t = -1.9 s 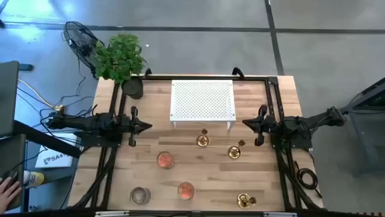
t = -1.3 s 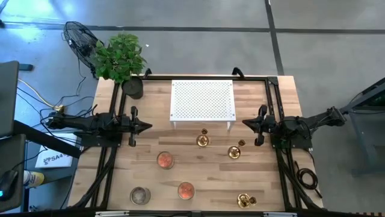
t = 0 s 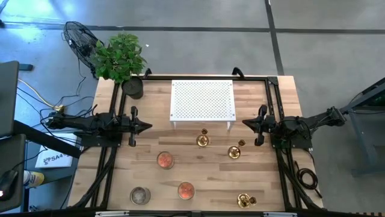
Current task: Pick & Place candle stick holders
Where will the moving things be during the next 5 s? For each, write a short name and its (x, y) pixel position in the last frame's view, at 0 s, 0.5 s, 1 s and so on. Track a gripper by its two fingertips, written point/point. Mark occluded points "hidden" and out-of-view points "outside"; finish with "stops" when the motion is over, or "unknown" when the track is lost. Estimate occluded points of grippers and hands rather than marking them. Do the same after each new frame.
robot's left gripper: (153, 126)/(153, 127) (153, 126)/(153, 127) (153, 127)/(153, 127) (152, 124)/(152, 124) (152, 123)/(152, 123) (151, 116)/(152, 123) (152, 117)/(152, 126) (148, 108)/(153, 120) stops
robot's right gripper: (242, 121)/(242, 121) (242, 121)/(242, 121) (242, 121)/(242, 121) (242, 121)/(242, 121) (242, 122)/(242, 121) (242, 119)/(245, 111) (242, 120)/(245, 111) (243, 117)/(247, 109) (243, 117)/(246, 109) (241, 124)/(244, 112) (241, 126)/(244, 112)

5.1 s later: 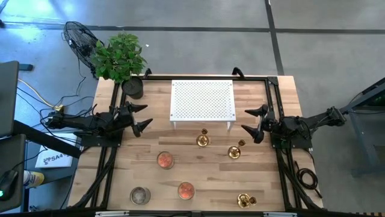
robot's left gripper: (148, 107)/(153, 120) (152, 117)/(153, 131) (154, 125)/(150, 140) (154, 131)/(149, 145) (156, 136)/(151, 149) (156, 139)/(152, 152) (156, 143)/(152, 157) (156, 147)/(152, 162) (158, 149)/(154, 164) (160, 150)/(156, 166) (163, 152)/(159, 167)

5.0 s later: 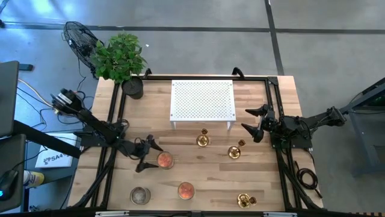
gray glass candle holder with orange interior: (165, 160) (165, 160) (165, 160) (165, 160) (166, 160) (166, 160) (167, 158) (167, 156) (168, 152) (170, 146) (173, 139)
robot's left gripper: (163, 152)/(159, 167) (165, 152)/(161, 168) (165, 152)/(161, 168) (166, 153)/(161, 168) (167, 153)/(163, 169) (169, 153)/(165, 169) (170, 152)/(168, 167) (170, 150)/(169, 164) (171, 144)/(171, 160) (171, 133)/(173, 150) (176, 128)/(179, 146)
robot's right gripper: (241, 124)/(245, 110) (241, 124)/(245, 111) (241, 124)/(244, 111) (241, 128)/(243, 115) (241, 128)/(243, 115) (241, 129)/(242, 116) (241, 129)/(242, 116) (241, 129)/(242, 116) (241, 131)/(242, 117) (244, 126)/(245, 112) (246, 124)/(248, 108)

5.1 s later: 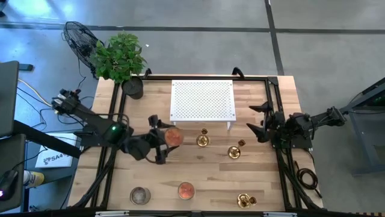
gray glass candle holder with orange interior: (174, 138) (179, 128) (184, 118) (189, 113) (192, 112) (192, 118) (192, 119) (192, 118) (194, 115) (208, 99) (219, 92)
robot's left gripper: (176, 126)/(180, 144) (184, 111)/(189, 127) (186, 106)/(189, 122) (192, 104)/(195, 121) (197, 107)/(197, 124) (197, 109)/(196, 127) (198, 110)/(195, 128) (197, 109)/(195, 127) (198, 106)/(196, 126) (190, 101)/(187, 123) (185, 114)/(179, 134)
robot's right gripper: (246, 123)/(249, 107) (249, 116)/(255, 100) (249, 122)/(253, 104) (244, 121)/(249, 103) (218, 127)/(221, 108) (199, 133)/(201, 113) (188, 131)/(189, 112) (188, 128)/(190, 111) (189, 123)/(193, 107) (203, 103)/(213, 89) (226, 89)/(237, 77)

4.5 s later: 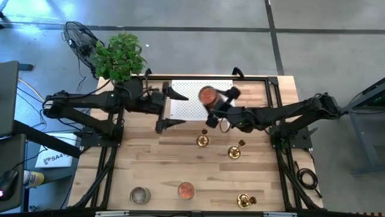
gray glass candle holder with orange interior: (209, 98) (219, 92) (229, 85) (229, 86) (225, 85) (225, 86) (227, 89) (230, 91) (229, 92) (222, 90) (221, 88)
robot's left gripper: (189, 101)/(187, 122) (185, 115)/(179, 134) (184, 118)/(178, 136) (186, 118)/(181, 136) (186, 118)/(181, 137) (186, 118)/(181, 137) (185, 119)/(181, 137) (185, 120)/(180, 138) (185, 118)/(180, 136) (185, 118)/(180, 136) (184, 121)/(179, 139)
robot's right gripper: (205, 101)/(215, 88) (227, 89)/(237, 77) (223, 92)/(230, 81) (221, 93)/(227, 82) (217, 89)/(224, 79) (217, 91)/(224, 81) (216, 92)/(224, 81) (221, 93)/(228, 82) (223, 94)/(229, 83) (215, 91)/(221, 80) (214, 89)/(220, 79)

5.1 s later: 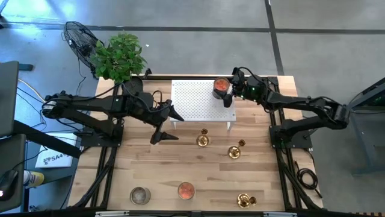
robot's right gripper: (213, 90)/(220, 79) (212, 93)/(218, 81) (212, 97)/(216, 84) (211, 93)/(217, 80) (216, 92)/(221, 77) (231, 109)/(235, 93) (244, 136)/(241, 120) (243, 144)/(239, 128) (244, 146)/(240, 130) (243, 148)/(239, 133) (242, 148)/(238, 134)

